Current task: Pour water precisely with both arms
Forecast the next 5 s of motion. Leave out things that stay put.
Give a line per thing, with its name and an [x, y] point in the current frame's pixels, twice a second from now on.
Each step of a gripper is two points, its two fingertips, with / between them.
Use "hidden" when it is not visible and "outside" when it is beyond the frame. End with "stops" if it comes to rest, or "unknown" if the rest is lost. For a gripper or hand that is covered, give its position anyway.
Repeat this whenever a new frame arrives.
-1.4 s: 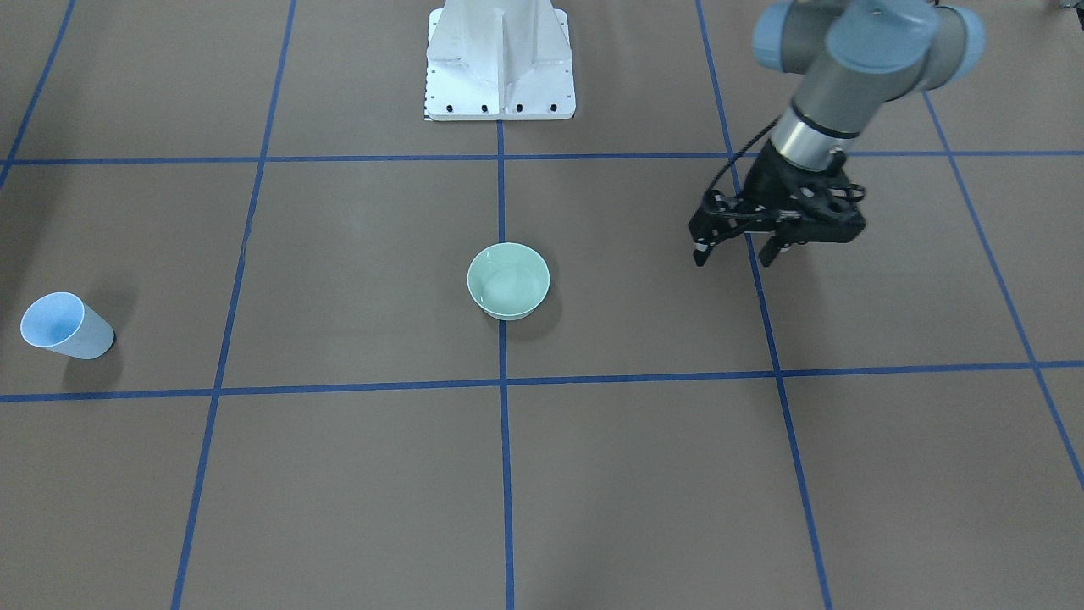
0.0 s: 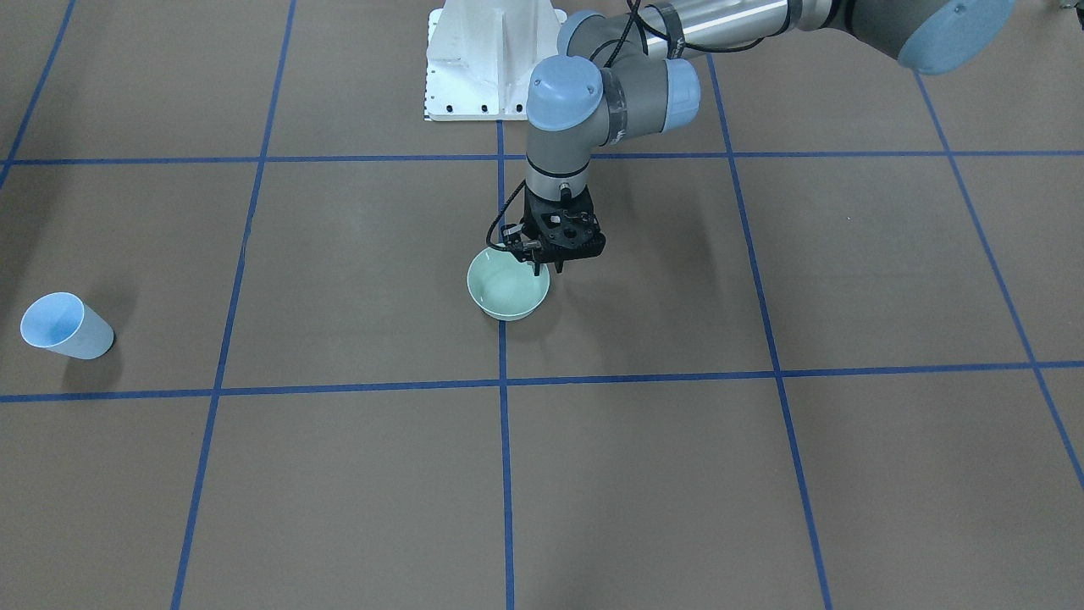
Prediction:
pale green bowl: [508, 281] [505, 266] [545, 256] [678, 256] [773, 258] [847, 263] [863, 277] stops
robot's left gripper: [563, 270]/[530, 274] [539, 265]/[536, 265] [574, 256]/[573, 256] [721, 264]/[719, 264] [859, 266]/[857, 266] [896, 290]/[895, 289] [909, 298]/[898, 292] [1041, 310]/[975, 289] outside outside outside

